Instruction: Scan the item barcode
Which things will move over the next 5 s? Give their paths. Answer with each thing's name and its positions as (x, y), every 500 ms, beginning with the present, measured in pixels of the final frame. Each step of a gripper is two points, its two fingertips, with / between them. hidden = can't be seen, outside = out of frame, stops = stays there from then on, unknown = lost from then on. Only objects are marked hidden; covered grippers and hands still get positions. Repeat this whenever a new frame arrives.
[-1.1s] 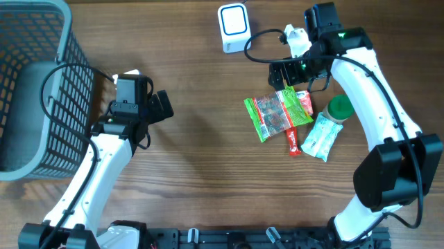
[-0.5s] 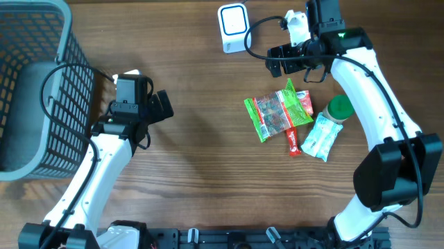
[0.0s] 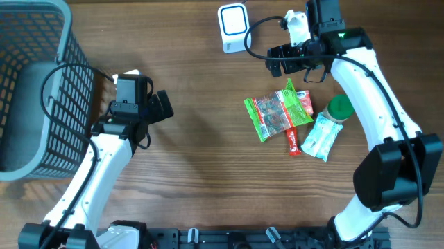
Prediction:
robot's left gripper: (131, 110)/(164, 100) (131, 110)/(164, 100) (131, 110)/(164, 100) (131, 110)/(164, 100) (131, 110)/(164, 100) (131, 110)/(164, 100) (131, 110)/(164, 100) (131, 110)/(164, 100) (131, 110)/(164, 100) (131, 110)/(163, 100) (87, 109)/(128, 99)
robot's right gripper: (267, 64)/(297, 55) (267, 64)/(298, 55) (323, 60)/(378, 34) (351, 139)/(415, 116) (331, 131)/(383, 117) (313, 126)/(351, 120) (309, 131)/(346, 125) stops

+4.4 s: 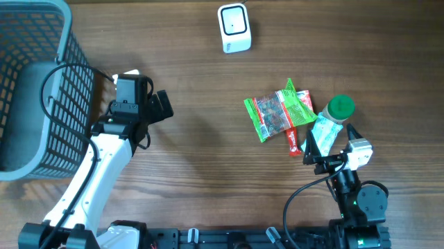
robot's left gripper: (131, 110)/(164, 100) (102, 103)/(140, 92) (66, 159)/(109, 149) (75, 147)/(113, 138) (92, 122)/(124, 121) (115, 131)/(143, 124) (117, 133)/(152, 130) stops

